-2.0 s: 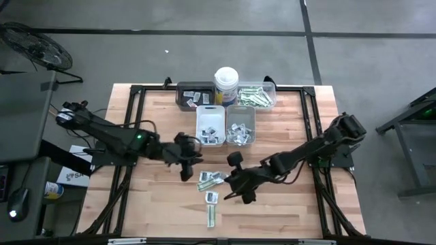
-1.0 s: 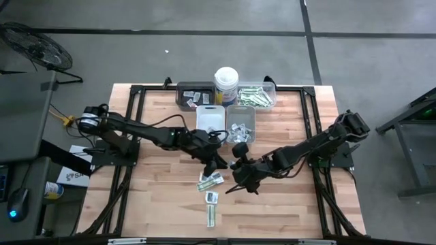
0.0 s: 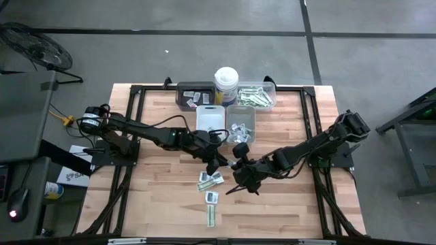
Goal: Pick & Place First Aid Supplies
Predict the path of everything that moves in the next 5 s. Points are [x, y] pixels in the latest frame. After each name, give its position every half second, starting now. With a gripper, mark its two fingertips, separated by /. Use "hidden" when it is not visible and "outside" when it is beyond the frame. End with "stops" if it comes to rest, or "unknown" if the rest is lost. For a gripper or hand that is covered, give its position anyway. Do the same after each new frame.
small white sachet: [232, 163] [231, 163] [223, 150] [216, 138] [208, 126] [196, 101] stops
robot's left gripper: [227, 161]/[228, 164] [227, 161]/[228, 164] [227, 163]/[227, 163] [226, 162]/[226, 162] [207, 126]/[207, 126] [193, 99]/[193, 99] [192, 98]/[192, 98] [192, 98]/[194, 101] [185, 100]/[187, 104] [179, 121]/[180, 126] [180, 135]/[181, 140]
robot's right gripper: [233, 168]/[233, 168] [229, 166]/[229, 166] [229, 166]/[229, 166] [232, 173]/[231, 164] [240, 156]/[242, 144] [238, 143]/[243, 131] [238, 137]/[243, 126] [238, 138]/[243, 128] [228, 155]/[230, 143] [216, 176]/[218, 166] [213, 184]/[219, 179]

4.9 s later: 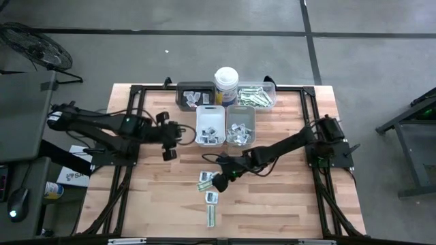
green wrapped bandage: [208, 184] [208, 184] [207, 184] [207, 183] [206, 183] [227, 155] [248, 127] [268, 99] [262, 97] [258, 96] [256, 97]
robot's right gripper: [213, 184]/[218, 179] [212, 185]/[218, 180] [210, 184]/[215, 180] [212, 182]/[214, 181] [212, 183]/[212, 183] [214, 173]/[214, 173] [250, 131]/[250, 131] [277, 102]/[277, 102] [267, 94]/[267, 94] [258, 93]/[258, 93] [257, 94]/[257, 94]

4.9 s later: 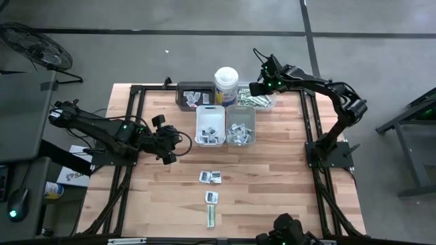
robot's left gripper: [179, 134]/[181, 140] [179, 139]/[180, 145] [182, 142]/[182, 148] stops
robot's right gripper: [258, 93]/[258, 93] [254, 93]/[259, 92] [252, 101]/[255, 97] [235, 143]/[235, 135] [218, 178]/[216, 170] [215, 185]/[214, 176] [215, 184]/[215, 176] [219, 183]/[219, 178] [221, 179]/[221, 179] [232, 156]/[232, 156] [243, 132]/[243, 132]

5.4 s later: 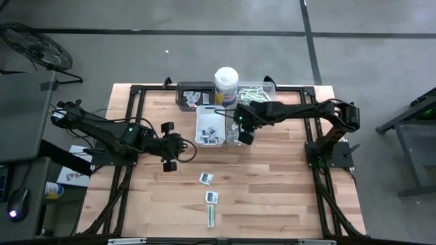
square blue and white wipe packet: [206, 178] [206, 178] [206, 178] hidden hidden hidden hidden [208, 179] [208, 178] [216, 174] hidden
robot's left gripper: [184, 145]/[185, 150] [184, 145]/[185, 150] [192, 155]/[191, 161] [202, 174]/[200, 179] [206, 177]/[203, 181] [207, 176]/[201, 184] [207, 175]/[200, 183] [202, 177]/[200, 180] [201, 178]/[200, 178] [210, 172]/[207, 176] [217, 167]/[211, 174]
robot's right gripper: [244, 126]/[244, 126] [244, 127]/[245, 123] [242, 137]/[244, 132] [249, 139]/[251, 133] [259, 132]/[262, 126] [261, 134]/[264, 128] stops

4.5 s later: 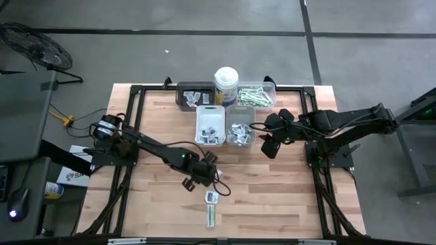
square blue and white wipe packet: [216, 174] hidden [215, 171] [215, 171] [214, 172] [213, 174] [212, 177] [211, 183] [211, 186] hidden hidden
robot's left gripper: [210, 172]/[207, 176] [217, 167]/[211, 174] [216, 165]/[213, 173] [217, 162]/[214, 170] [219, 161]/[215, 169] [217, 160]/[212, 168] [210, 170]/[206, 178] [205, 181]/[201, 187] [203, 185]/[203, 185] [214, 178]/[214, 178] [230, 154]/[230, 154]
robot's right gripper: [260, 137]/[263, 131] [260, 137]/[263, 131] [260, 136]/[263, 131] [260, 136]/[263, 130] [260, 136]/[263, 130] [260, 136]/[263, 131] [260, 137]/[263, 131] [260, 138]/[263, 133] [260, 142]/[263, 136] [249, 153]/[251, 147] [259, 151]/[262, 145]

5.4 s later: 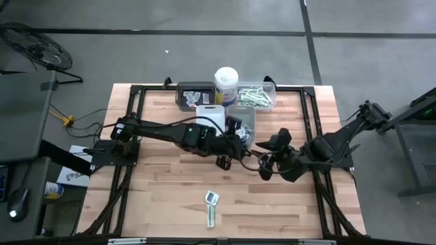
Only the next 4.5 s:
square blue and white wipe packet: [248, 151] [250, 149] [249, 147] [249, 141] [244, 129] [240, 126] stops
robot's left gripper: [242, 140]/[242, 140] [246, 138]/[246, 138] [246, 138]/[246, 138] [229, 121]/[226, 130] [203, 124]/[201, 134] [199, 158]/[199, 167] [202, 169]/[200, 178] [205, 189]/[198, 194] [210, 195]/[202, 198] [211, 198]/[204, 199]
robot's right gripper: [253, 151]/[257, 145] [248, 146]/[252, 141] [248, 143]/[248, 143] [250, 137]/[250, 137] [247, 130]/[247, 130] [244, 132]/[244, 132] [242, 133]/[245, 128] [247, 140]/[250, 131] [254, 148]/[257, 138] [256, 150]/[259, 140]

